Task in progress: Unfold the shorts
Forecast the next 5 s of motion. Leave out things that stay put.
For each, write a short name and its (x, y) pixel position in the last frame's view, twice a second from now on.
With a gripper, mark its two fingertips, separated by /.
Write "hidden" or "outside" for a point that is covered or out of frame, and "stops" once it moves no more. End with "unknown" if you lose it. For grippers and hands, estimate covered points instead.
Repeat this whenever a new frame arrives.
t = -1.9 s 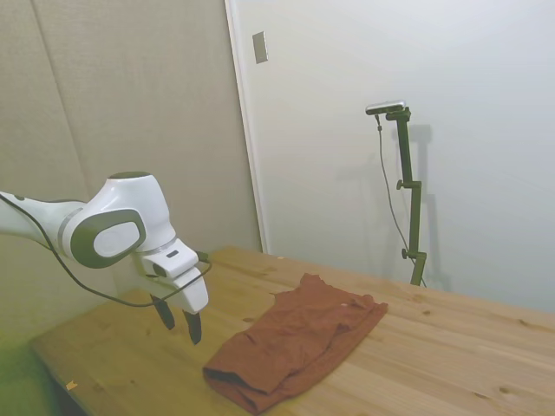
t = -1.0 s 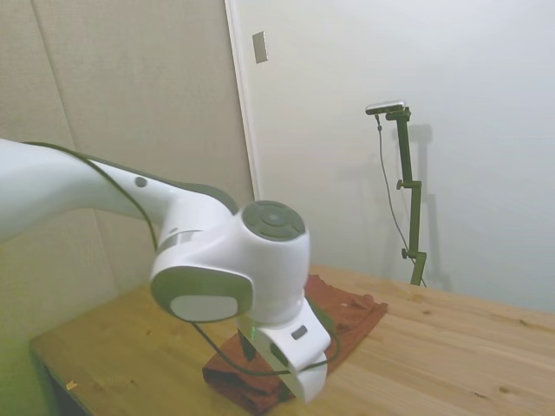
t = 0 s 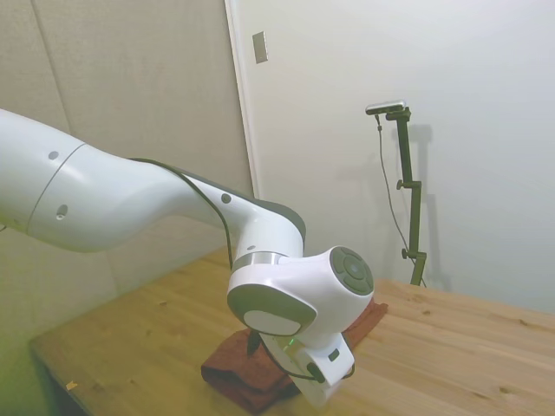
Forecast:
rust-red shorts: (292, 341) (292, 341) (292, 341) (292, 341) (292, 341) (292, 341) (290, 341) (286, 341) (282, 339) (278, 338) (277, 339)
gripper: (279, 395)/(253, 358) (282, 388)/(255, 350) (277, 391)/(250, 355) (272, 394)/(245, 358) (269, 389)/(250, 363) (265, 383)/(255, 370) (260, 370)/(259, 369) (238, 330)/(238, 330) (216, 312)/(216, 312) (201, 302)/(201, 302) (185, 299)/(184, 298)

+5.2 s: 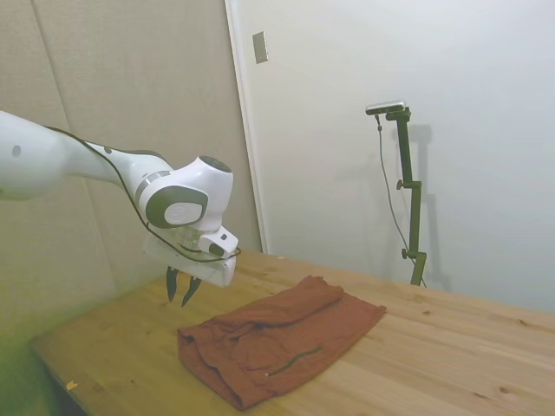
gripper: (183, 302)/(177, 299) (280, 291)/(262, 282) (335, 296)/(317, 278) (336, 304)/(322, 286) (333, 304)/(323, 290) (331, 301)/(324, 290) (304, 273)/(303, 273) (285, 264)/(285, 264) (272, 267)/(272, 267) (277, 270)/(271, 265) (282, 258)/(270, 252)

